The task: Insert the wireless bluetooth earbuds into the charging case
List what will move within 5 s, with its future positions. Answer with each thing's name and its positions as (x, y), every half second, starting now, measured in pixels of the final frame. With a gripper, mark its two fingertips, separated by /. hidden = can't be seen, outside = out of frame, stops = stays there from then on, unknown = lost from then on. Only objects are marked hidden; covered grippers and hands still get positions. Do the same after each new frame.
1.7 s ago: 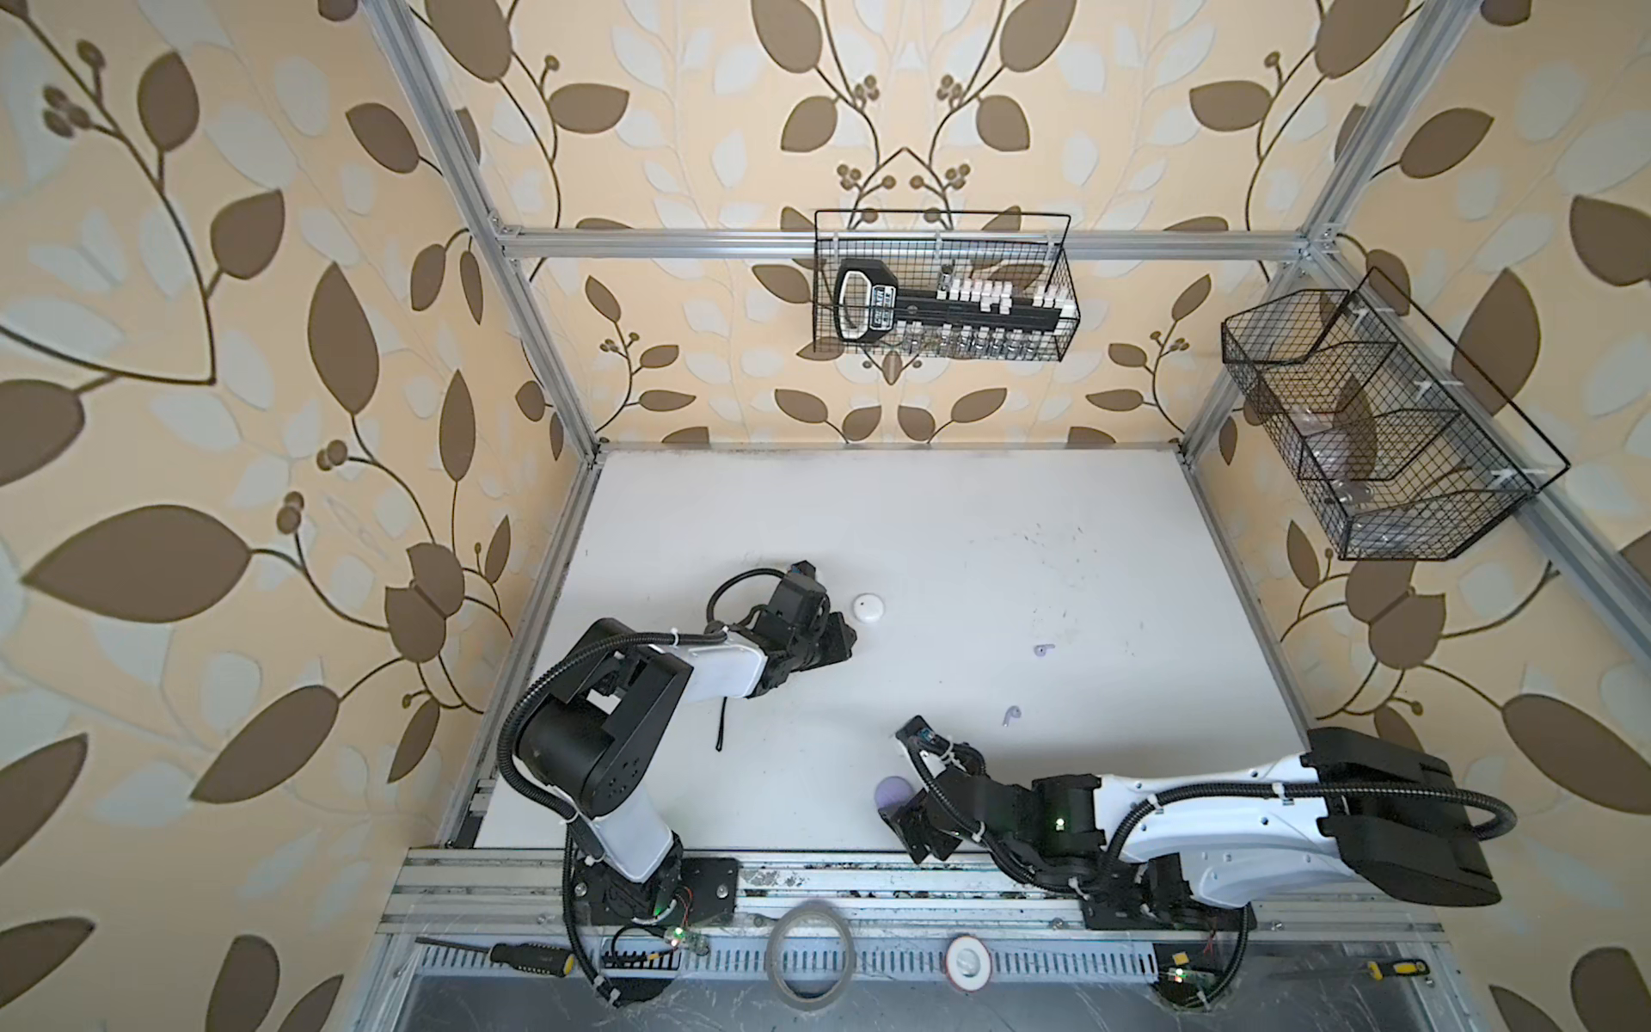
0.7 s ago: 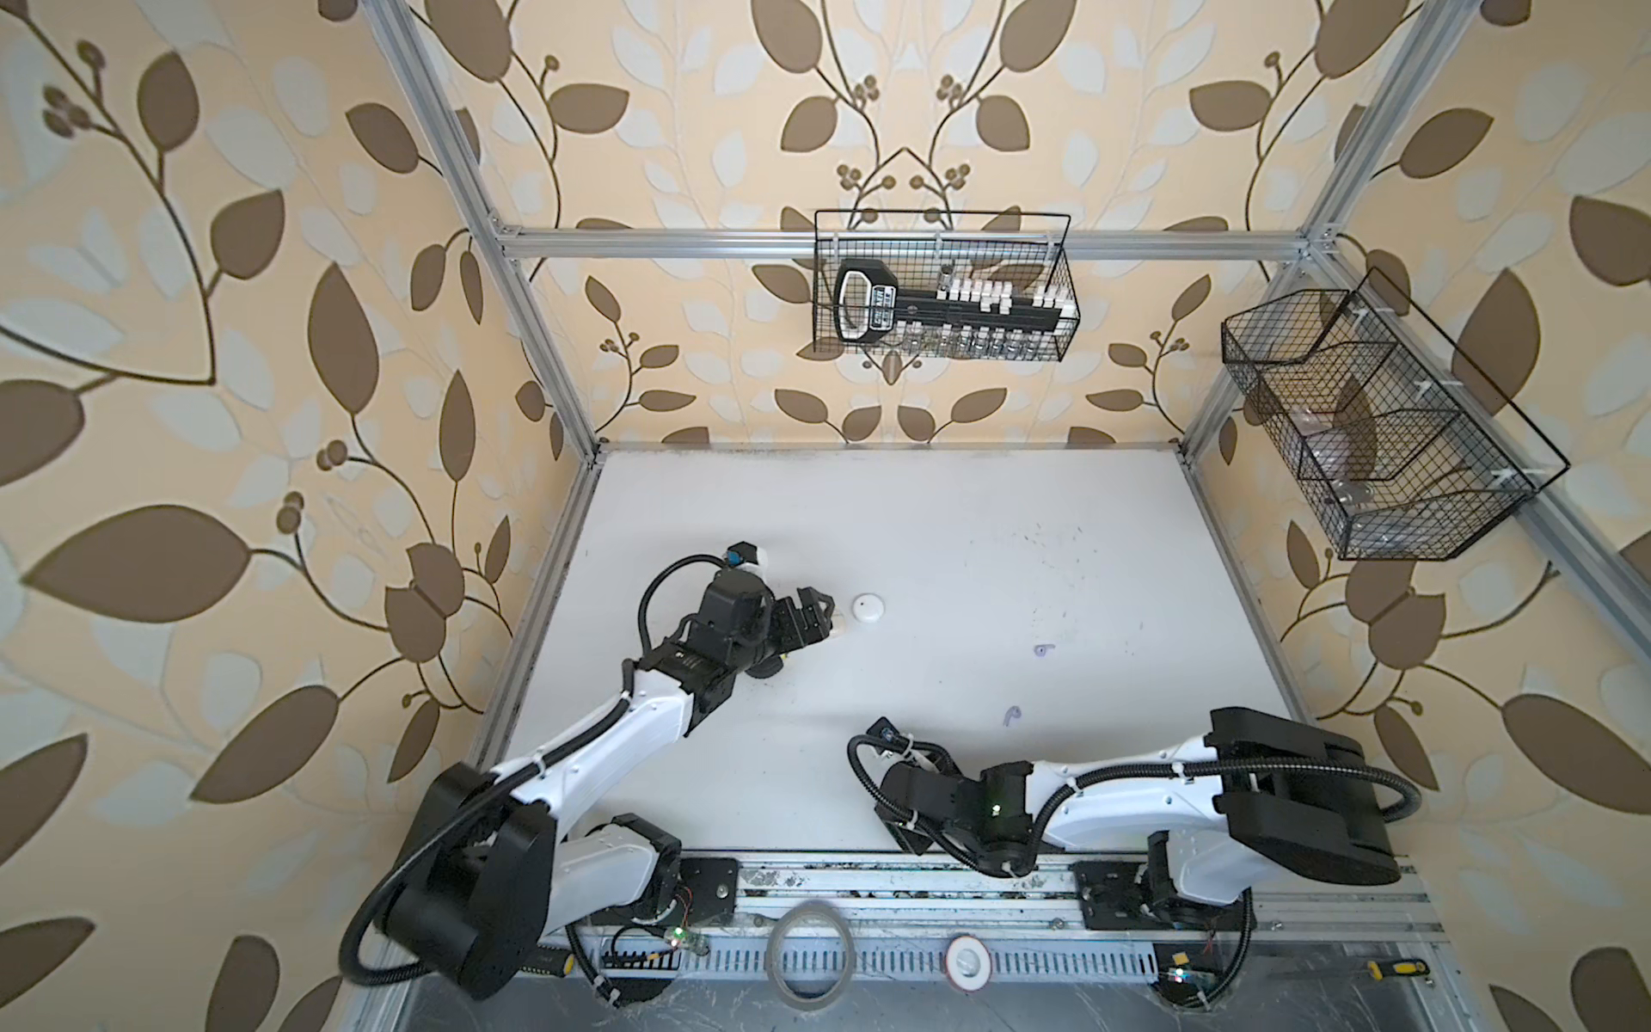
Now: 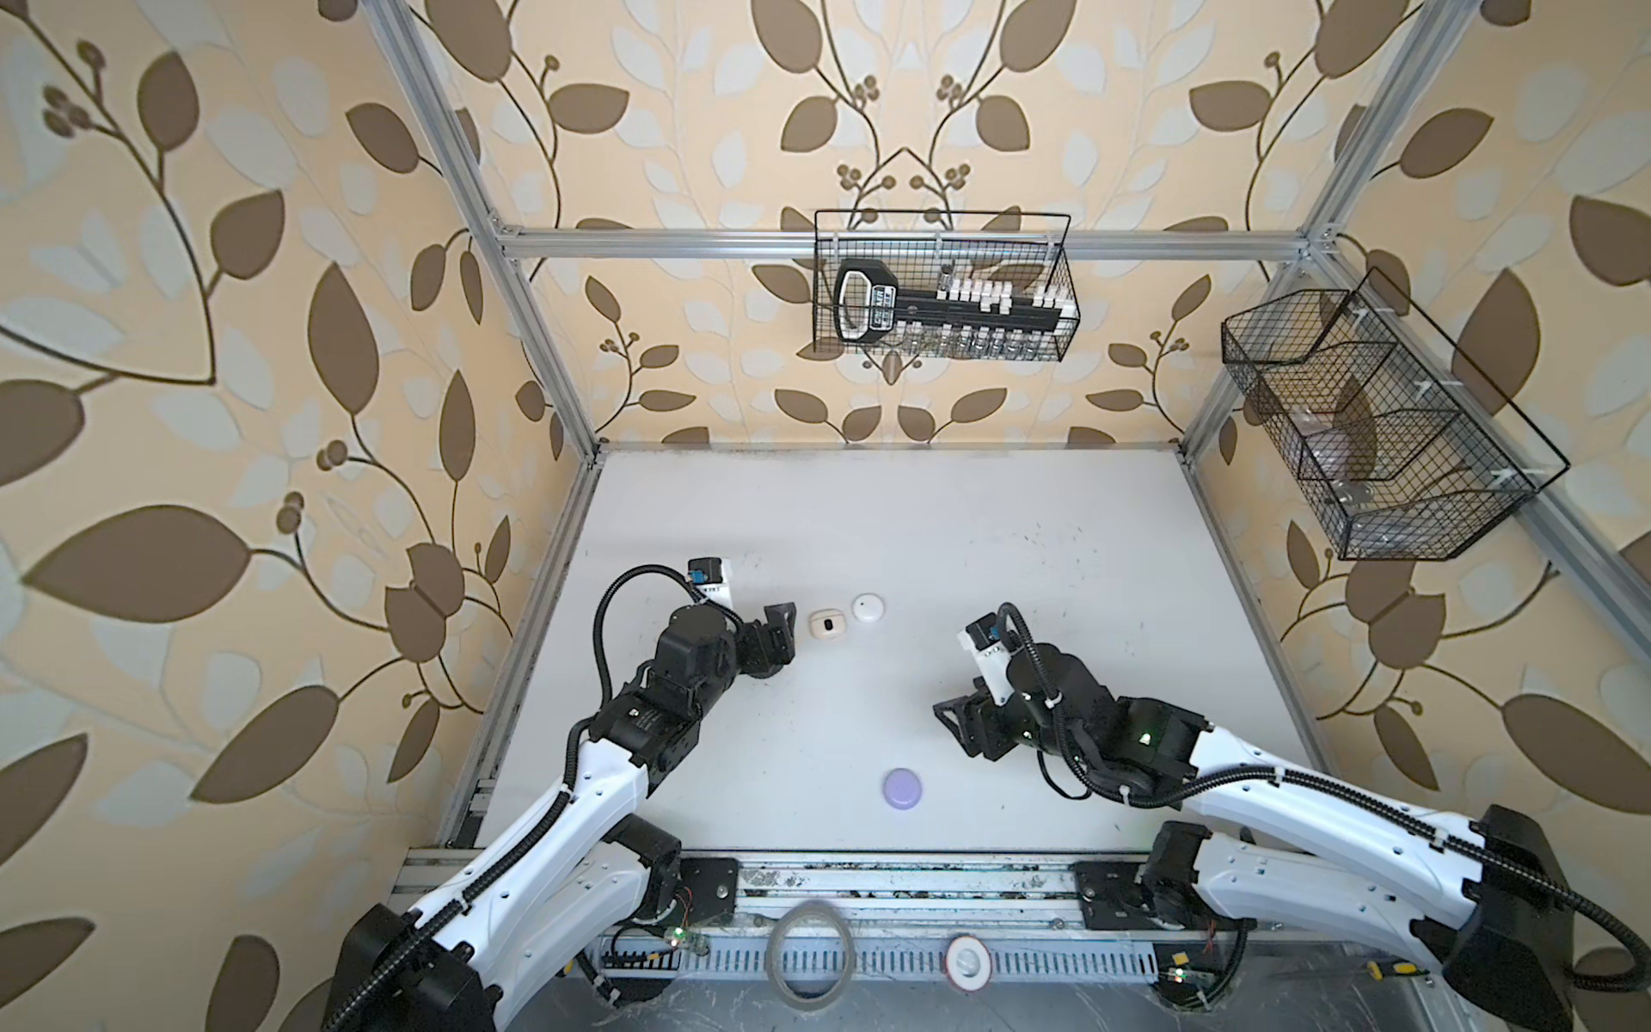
purple charging case: (900, 787) (891, 793) (881, 800) (864, 797) (862, 795) hidden hidden hidden (914, 662) (921, 626) (908, 624)
robot's left gripper: (731, 613)/(789, 609) (726, 614)/(784, 609) (721, 620)/(780, 614) (720, 623)/(779, 618) (720, 624)/(778, 619) (719, 624)/(778, 619) (720, 625)/(779, 620) (737, 626)/(791, 621) (788, 616)/(823, 614) (847, 607)/(872, 627) (869, 623)/(891, 646)
robot's right gripper: (937, 710)/(975, 686) (938, 773)/(955, 761) (908, 795)/(921, 783) (883, 818)/(896, 804) (861, 813)/(887, 783) (862, 799)/(889, 766) (858, 792)/(882, 762) (869, 787)/(890, 761) (907, 659)/(929, 628) (899, 658)/(916, 620) (888, 656)/(906, 618)

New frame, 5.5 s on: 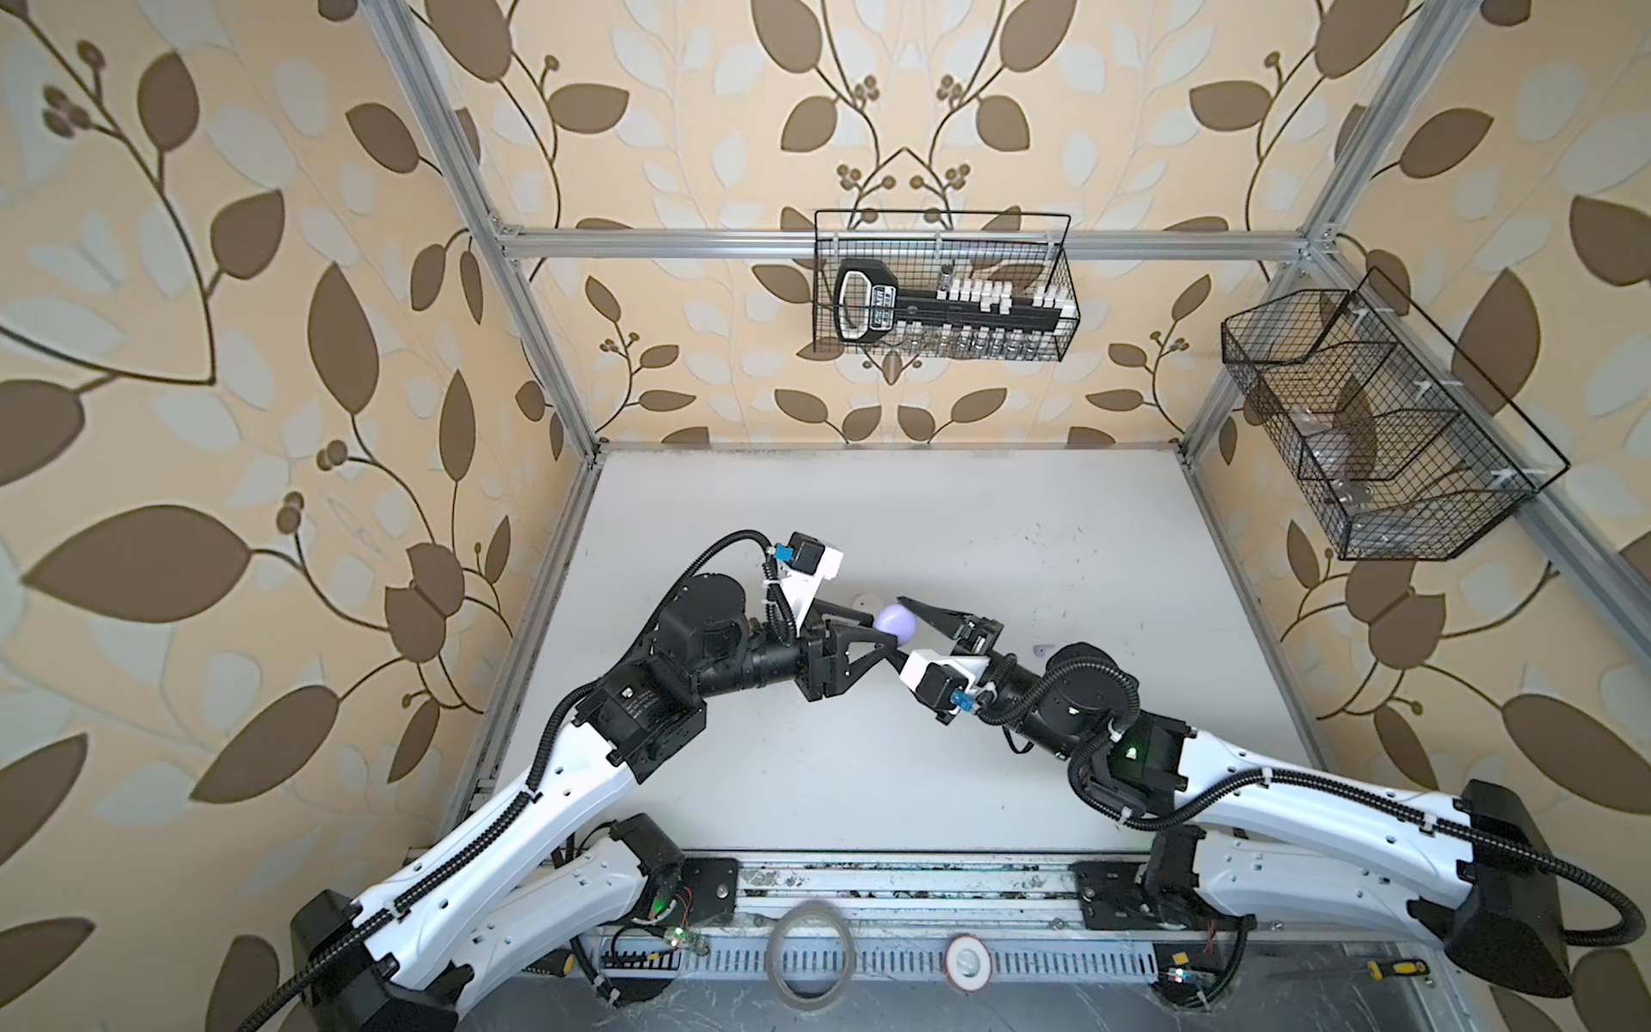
purple charging case: (895, 622) (891, 622) (891, 628) (884, 657) (881, 664) (883, 672) (873, 678) (863, 676) stops
robot's left gripper: (874, 622)/(893, 641) (887, 624)/(897, 635) (891, 628)/(896, 635) (882, 659)/(886, 669) (882, 666)/(885, 677) (885, 676)/(888, 687) (869, 683)/(873, 695) stops
robot's right gripper: (879, 642)/(897, 605) (876, 644)/(893, 607) (879, 658)/(903, 605) (907, 654)/(928, 607) (885, 667)/(899, 626) (897, 632)/(913, 602) (1010, 639)/(1033, 638) (1021, 686)/(1050, 691) (1010, 701)/(1044, 703) (1005, 702)/(1039, 705) (998, 706)/(1029, 709)

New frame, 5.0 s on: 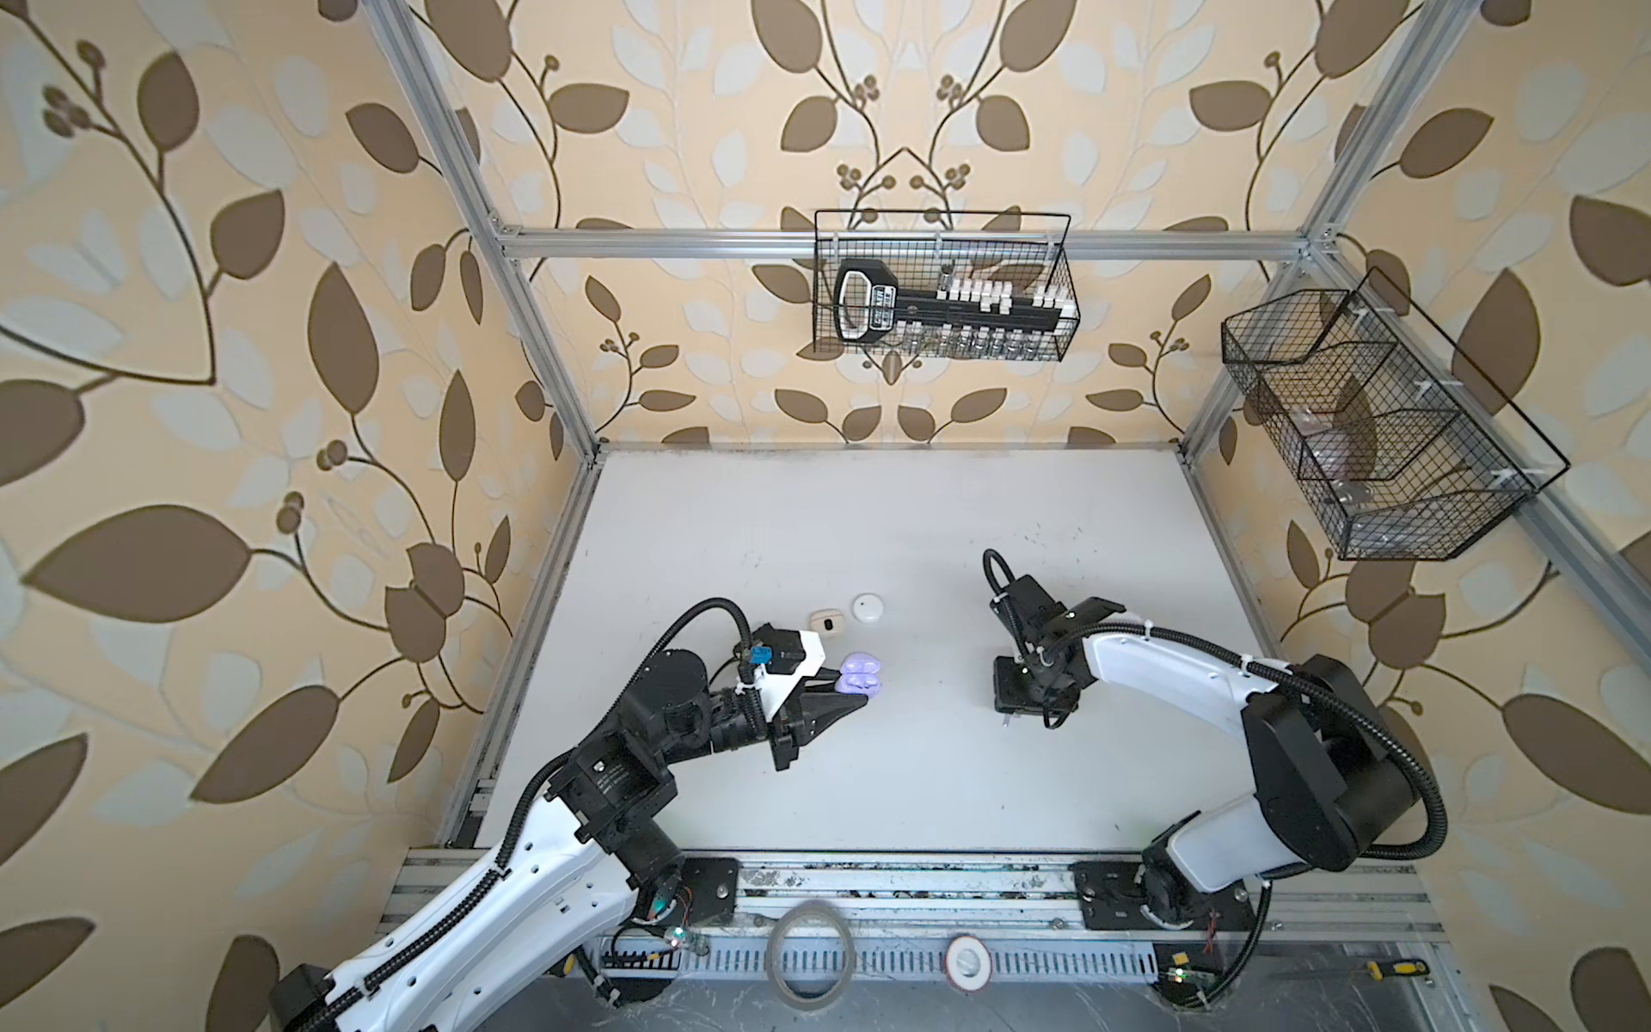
purple earbud: (1009, 715) hidden hidden hidden hidden hidden (934, 650) (886, 679) (853, 682) (848, 674) (846, 671)
robot's right gripper: (998, 706)/(1029, 709) (997, 710)/(1026, 712) (1005, 712)/(1025, 713) (1009, 714)/(1022, 714) (1010, 703)/(1019, 704) (961, 640)/(967, 638) (933, 655)/(939, 649) (873, 696)/(879, 689) (855, 681)/(861, 675) stops

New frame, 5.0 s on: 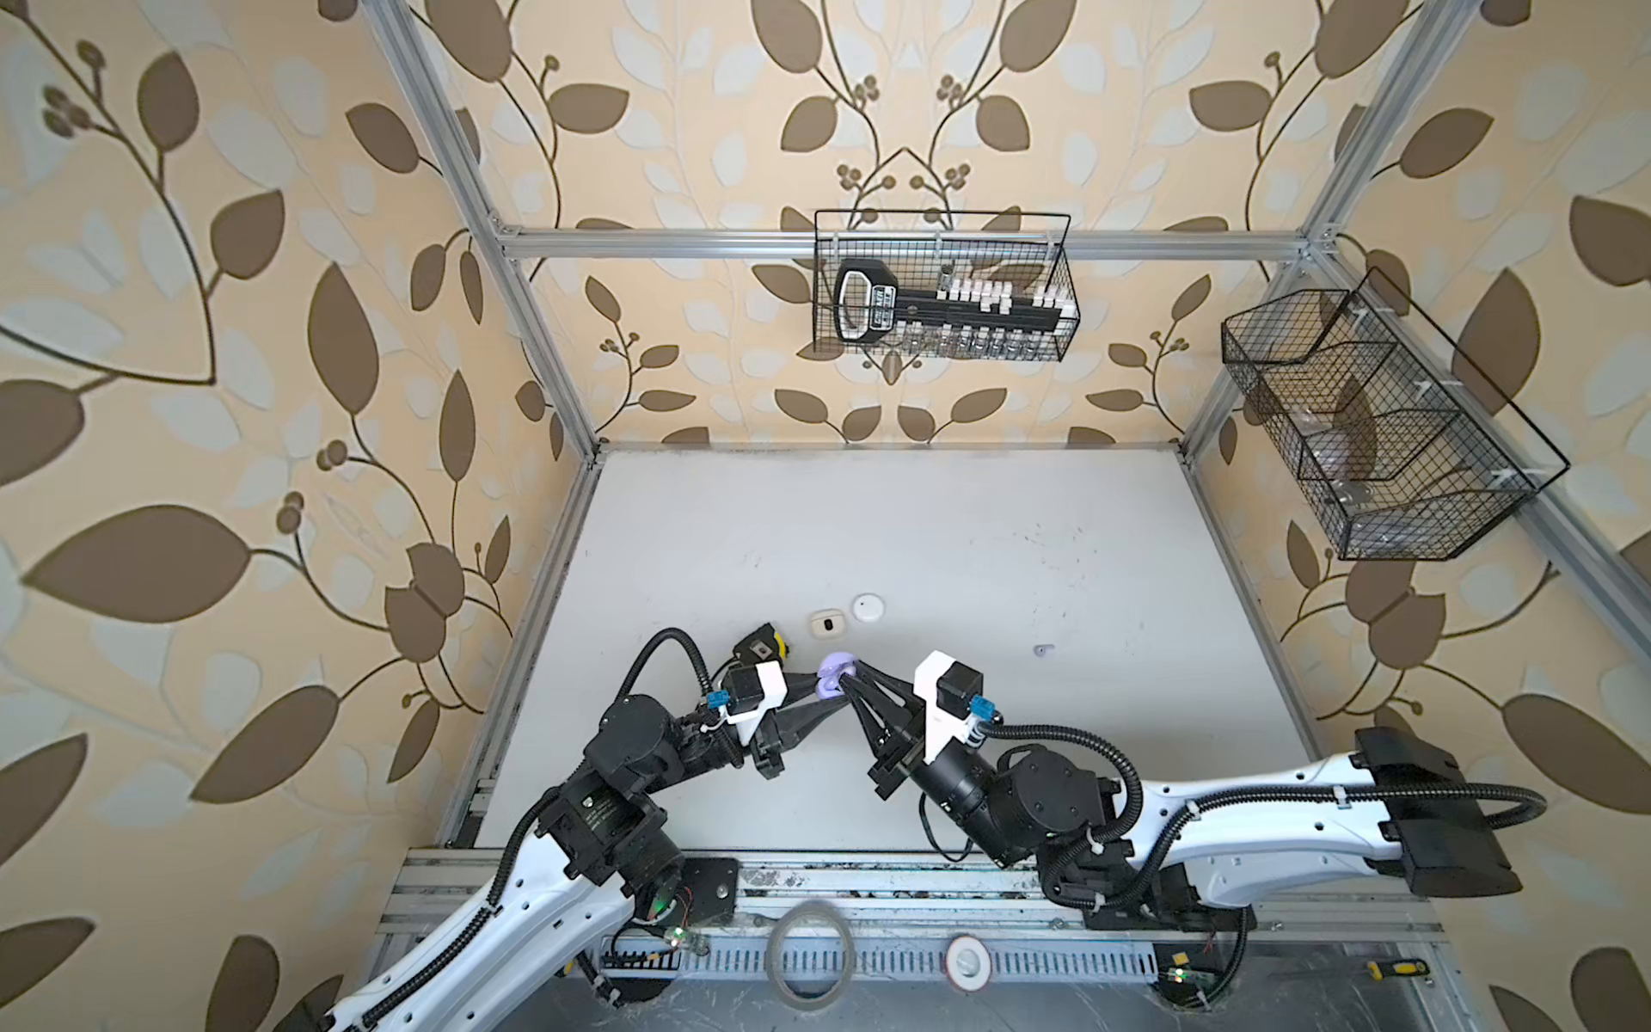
robot's right gripper: (845, 676)/(851, 670) (839, 681)/(845, 675) (818, 716)/(848, 686) (898, 675)/(900, 672) (859, 692)/(860, 691) (849, 692)/(850, 691) (822, 702)/(823, 701) (1001, 600)/(1017, 600) (1056, 640)/(1083, 650) (1020, 626)/(1050, 632) (1012, 641)/(1044, 645)

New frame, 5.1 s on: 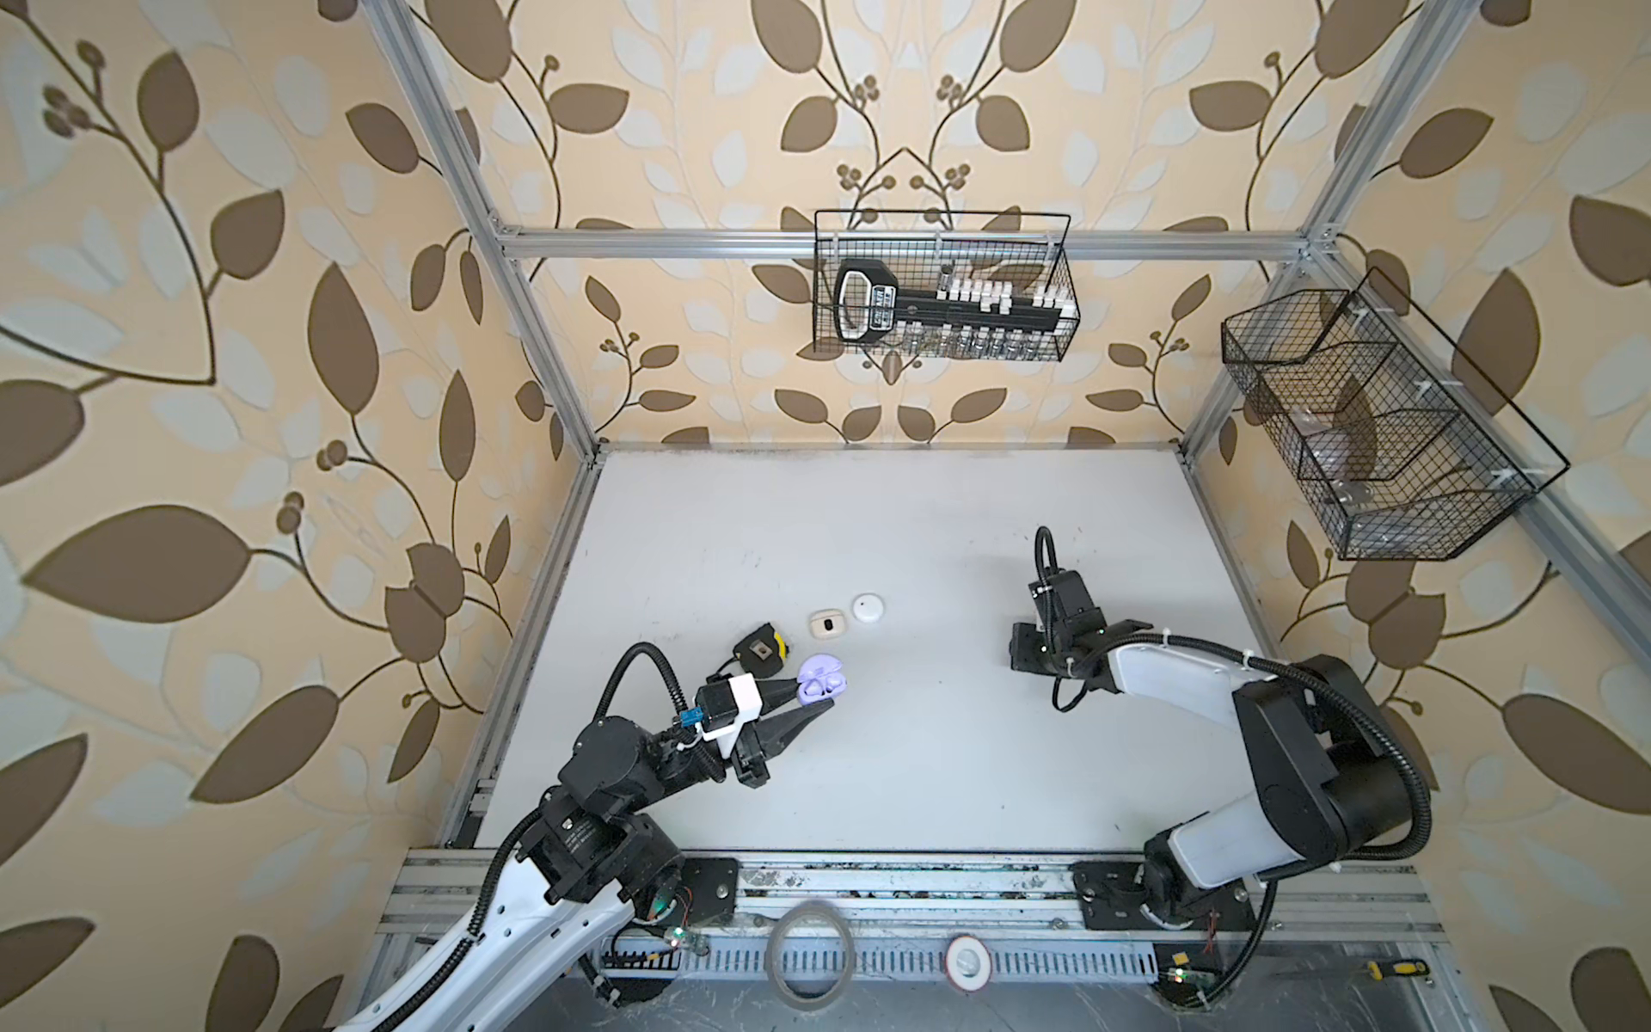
purple earbud: hidden hidden hidden hidden hidden hidden hidden hidden hidden (958, 608) (877, 636)
robot's right gripper: (1013, 647)/(1045, 651) (1011, 656)/(1040, 659) (1019, 658)/(1045, 660) (1036, 655)/(1054, 657) (1041, 658)/(1062, 661) (1039, 659)/(1064, 660) (1049, 666)/(1067, 666) (1053, 666)/(1063, 666) (1037, 645)/(1045, 645) (953, 614)/(960, 611) (874, 642)/(880, 637)

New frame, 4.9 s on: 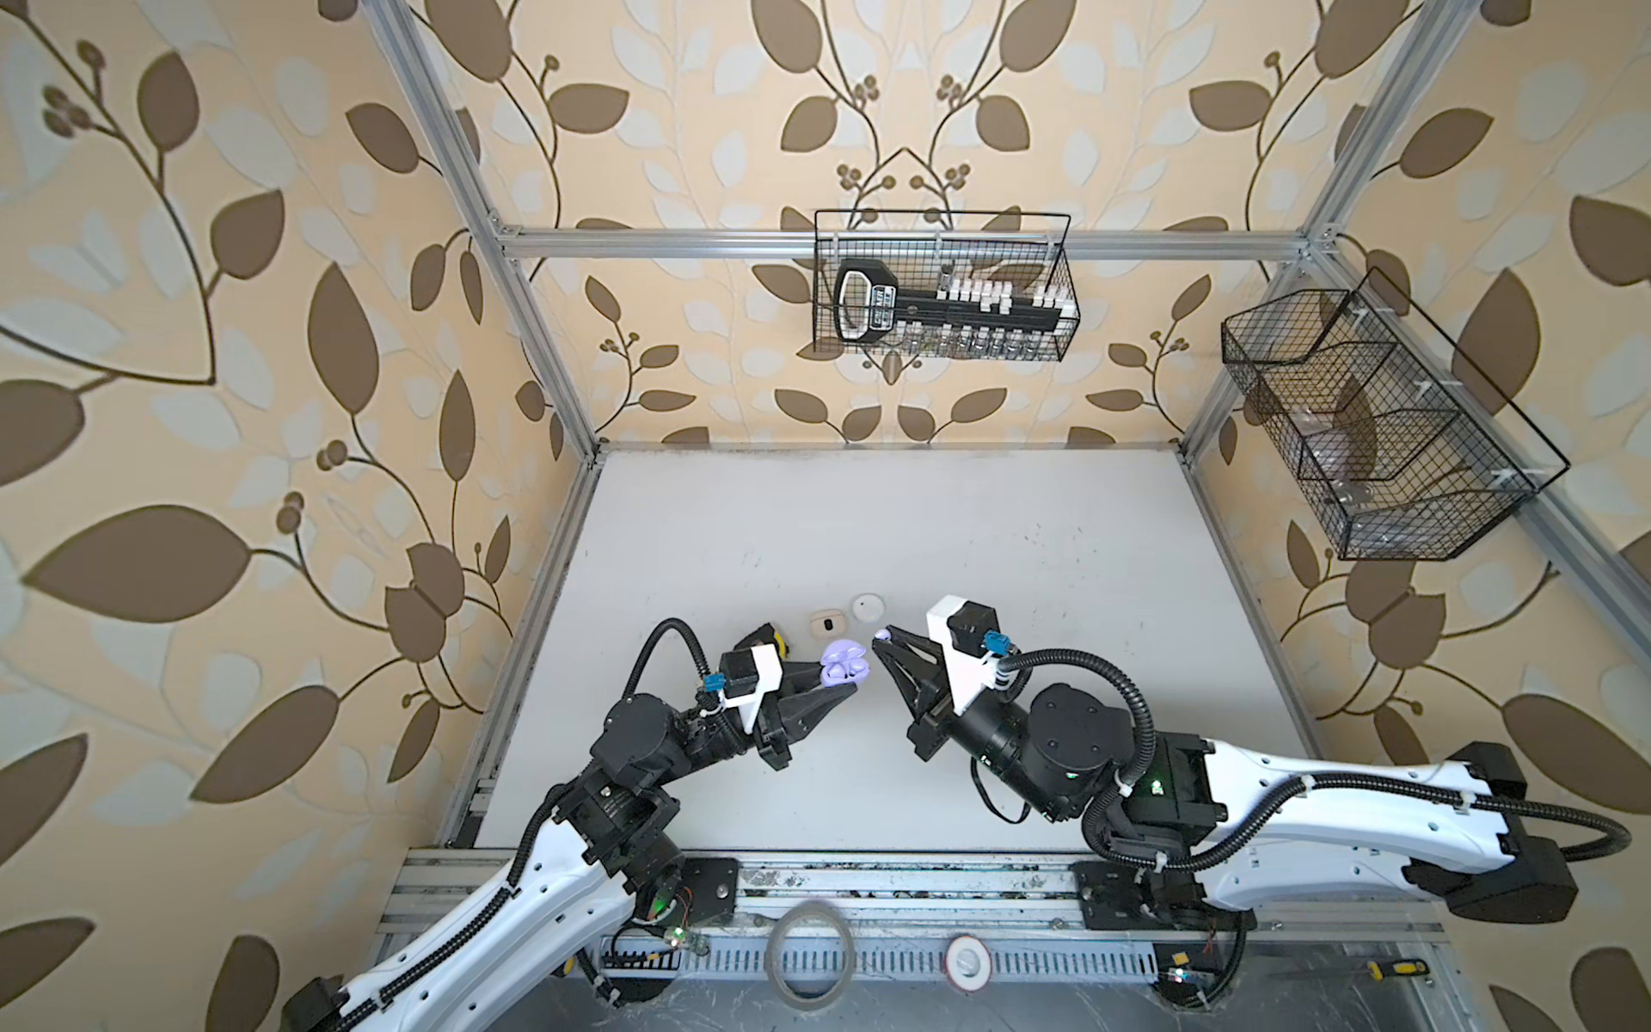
purple earbud: (880, 635) (861, 642) (849, 652) (848, 660) (846, 667) stops
robot's right gripper: (878, 641)/(884, 635) (856, 647)/(862, 642) (842, 660)/(848, 654) (845, 667)/(850, 661) (842, 675)/(847, 669) (843, 682)/(849, 676) (832, 695)/(852, 674) (845, 702)/(870, 676) (841, 725)/(875, 685) (840, 702)/(874, 664) (853, 679)/(871, 661)

